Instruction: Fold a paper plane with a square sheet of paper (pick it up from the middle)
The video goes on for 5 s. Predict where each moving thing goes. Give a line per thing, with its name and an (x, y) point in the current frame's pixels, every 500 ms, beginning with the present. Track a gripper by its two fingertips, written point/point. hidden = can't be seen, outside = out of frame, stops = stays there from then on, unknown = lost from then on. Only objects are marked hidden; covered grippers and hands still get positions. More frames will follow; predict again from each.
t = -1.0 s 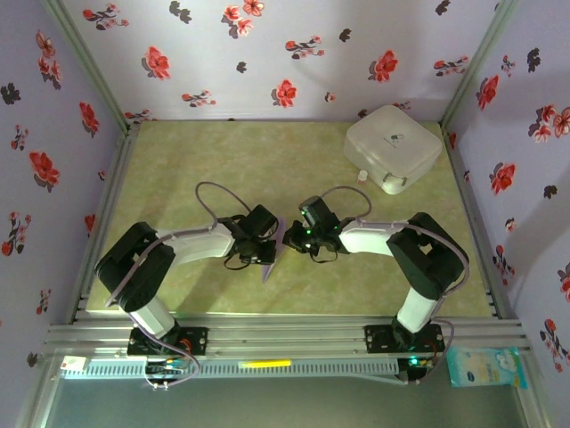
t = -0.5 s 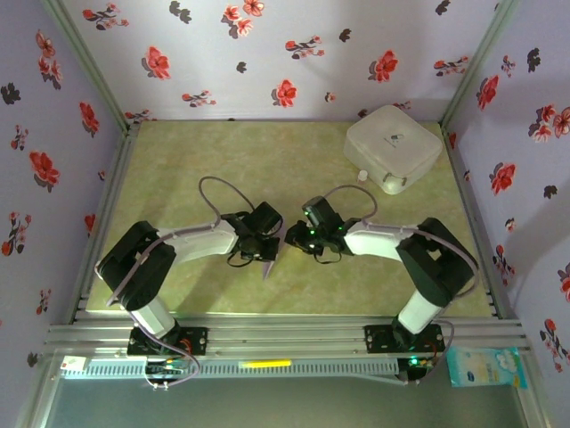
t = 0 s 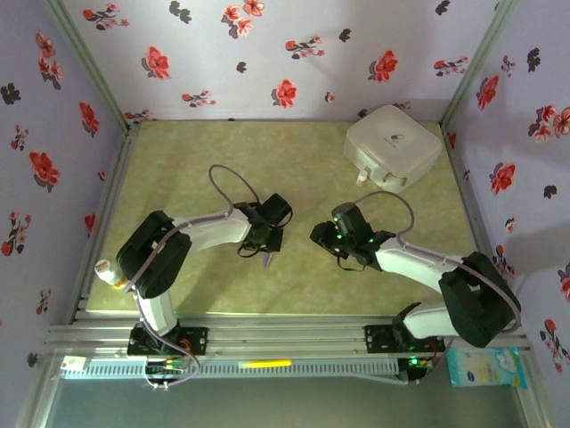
purple paper plane: (271, 237) (272, 235) (273, 233) (276, 229) stops
robot's left gripper: (269, 245)/(269, 245) (269, 245)/(271, 245) (269, 244)/(272, 244) (270, 239)/(278, 239) (269, 237)/(279, 237) (269, 235)/(280, 235) (264, 217)/(280, 216) (179, 215)/(210, 209) (144, 215)/(177, 209) (148, 208)/(179, 202) (148, 203)/(179, 197)
robot's right gripper: (314, 235)/(322, 240) (315, 235)/(323, 241) (315, 236)/(323, 241) (317, 234)/(325, 240) (319, 231)/(327, 237) (325, 230)/(334, 236) (353, 219)/(369, 226) (386, 212)/(412, 216) (383, 206)/(408, 209) (386, 196)/(416, 202) (385, 196)/(415, 202)

